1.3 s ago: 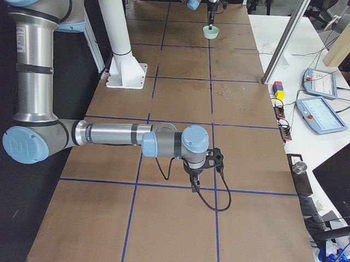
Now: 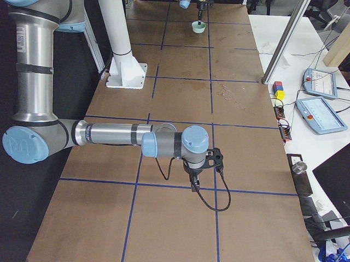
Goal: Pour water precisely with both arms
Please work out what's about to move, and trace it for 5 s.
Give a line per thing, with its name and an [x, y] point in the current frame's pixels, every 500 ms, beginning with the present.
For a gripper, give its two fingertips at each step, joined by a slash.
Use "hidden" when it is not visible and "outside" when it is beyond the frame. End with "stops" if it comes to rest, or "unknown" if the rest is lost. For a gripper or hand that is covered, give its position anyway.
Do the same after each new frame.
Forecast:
robot's left gripper: [201, 25]/[201, 25] [200, 26]/[200, 27] [199, 28]/[199, 28] [198, 29]/[198, 29] [199, 28]/[198, 30] [203, 23]/[201, 27] [206, 8]/[204, 12] outside outside stops

